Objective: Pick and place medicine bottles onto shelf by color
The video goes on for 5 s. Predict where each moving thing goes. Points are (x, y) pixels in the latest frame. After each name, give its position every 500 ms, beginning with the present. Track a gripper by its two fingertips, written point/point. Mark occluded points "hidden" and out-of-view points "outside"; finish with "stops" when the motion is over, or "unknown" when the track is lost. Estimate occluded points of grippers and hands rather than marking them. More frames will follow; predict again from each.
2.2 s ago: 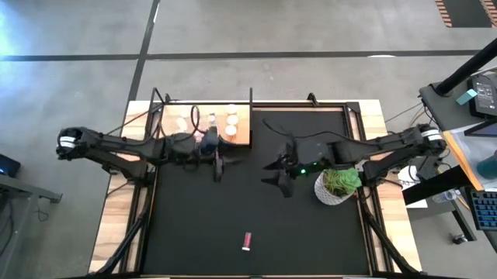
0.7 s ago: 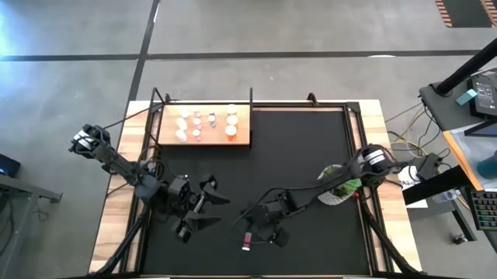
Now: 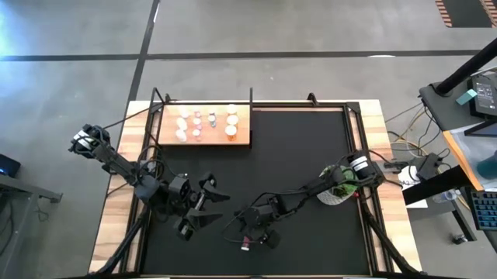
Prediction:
pink medicine bottle with white cap: (247, 241) (247, 242) (248, 242) (248, 242) (248, 242) (248, 242) (248, 242) (247, 241) (251, 236) (261, 223) (271, 196)
left gripper: (231, 198)/(224, 215) (231, 197)/(224, 214) (231, 197)/(224, 214) (231, 197)/(224, 214) (231, 197)/(224, 214) (231, 197)/(224, 214) (231, 197)/(224, 214) (231, 197)/(224, 214) (231, 197)/(224, 214) (232, 195)/(226, 211) (236, 182)/(235, 199)
right gripper: (240, 233)/(253, 240) (241, 236)/(253, 240) (244, 236)/(253, 240) (245, 235)/(254, 239) (246, 234)/(254, 238) (246, 234)/(255, 239) (245, 235)/(254, 240) (245, 236)/(253, 240) (251, 231)/(257, 237) (262, 219)/(266, 225) (273, 192)/(275, 199)

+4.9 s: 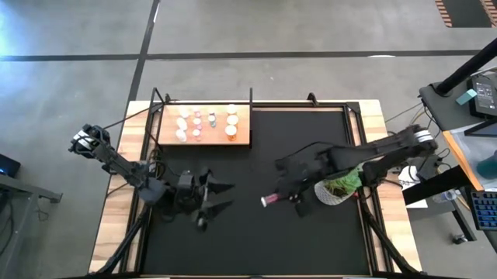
pink medicine bottle with white cap: (272, 199) (266, 184) (261, 169) (256, 154) (256, 153) (256, 153) (256, 153) (254, 150) (242, 136) (232, 136) (223, 136)
left gripper: (235, 185)/(234, 201) (239, 171)/(240, 187) (244, 157)/(247, 172) (248, 143)/(253, 157) (248, 146)/(254, 158) (248, 149)/(252, 158) (248, 149)/(252, 158) (246, 145)/(250, 154) (235, 131)/(239, 139) (228, 131)/(231, 138) (221, 132)/(224, 137)
right gripper: (274, 195)/(276, 201) (269, 180)/(271, 187) (264, 165)/(265, 173) (259, 150)/(259, 159) (260, 150)/(259, 158) (260, 150)/(259, 158) (262, 149)/(261, 158) (275, 144)/(273, 158) (300, 139)/(299, 152) (303, 139)/(301, 151) (306, 140)/(304, 151)

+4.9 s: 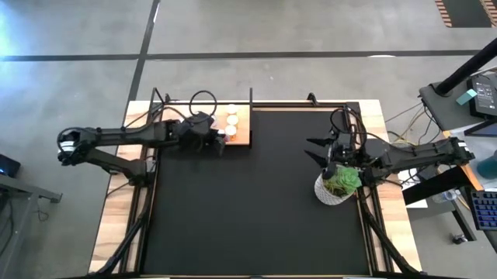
pink medicine bottle with white cap: (224, 136) (221, 136) (217, 135) (215, 135) (214, 135) stops
left gripper: (222, 132)/(224, 137) (218, 132)/(221, 137) (215, 131)/(217, 136) (214, 131)/(217, 136) (213, 130)/(216, 136) (212, 130)/(215, 136) (211, 130)/(213, 136) (210, 130)/(213, 136) (210, 129)/(213, 136) stops

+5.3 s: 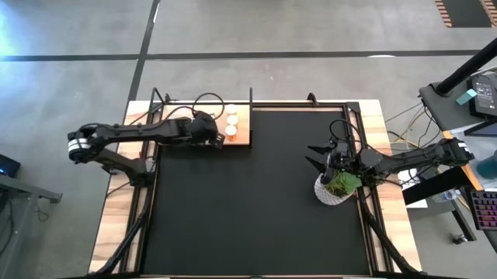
left gripper: (208, 126)/(214, 136) (195, 112)/(205, 119) (191, 116)/(199, 123) (192, 122)/(198, 128) (197, 127)/(202, 133) (198, 130)/(203, 137) (198, 132)/(203, 139) (195, 133)/(198, 141) (191, 132)/(194, 140) stops

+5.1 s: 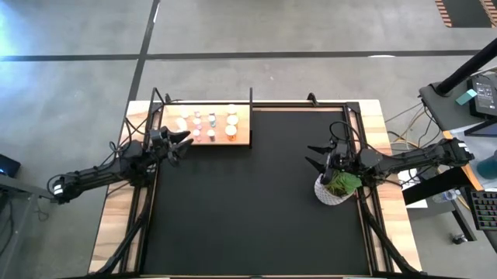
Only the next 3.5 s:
right gripper: (307, 146)/(304, 157) (320, 137)/(316, 148) (332, 128)/(328, 139) (339, 123)/(335, 134) stops

